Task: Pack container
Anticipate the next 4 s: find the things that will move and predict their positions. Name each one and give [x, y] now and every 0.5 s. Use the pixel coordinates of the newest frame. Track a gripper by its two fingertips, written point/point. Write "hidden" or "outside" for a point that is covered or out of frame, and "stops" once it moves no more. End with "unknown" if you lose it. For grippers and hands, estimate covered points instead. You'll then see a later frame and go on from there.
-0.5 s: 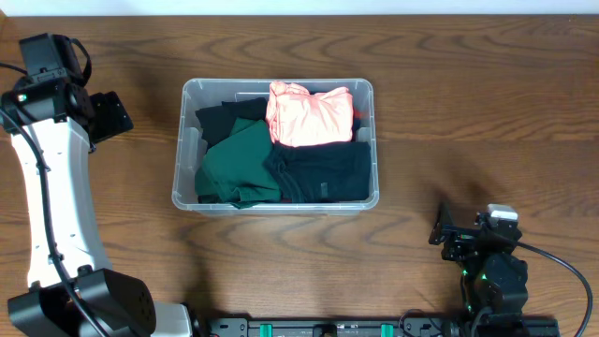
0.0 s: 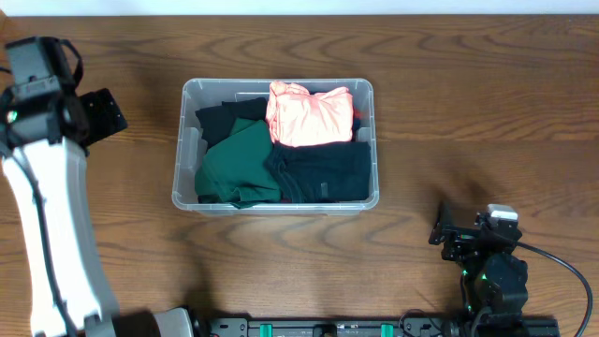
robot's left gripper: [50, 139]/[105, 116] [40, 155]/[114, 134] [85, 177]/[151, 164] [132, 202]/[186, 194] [156, 214]/[205, 210] [169, 215]/[216, 213] stops

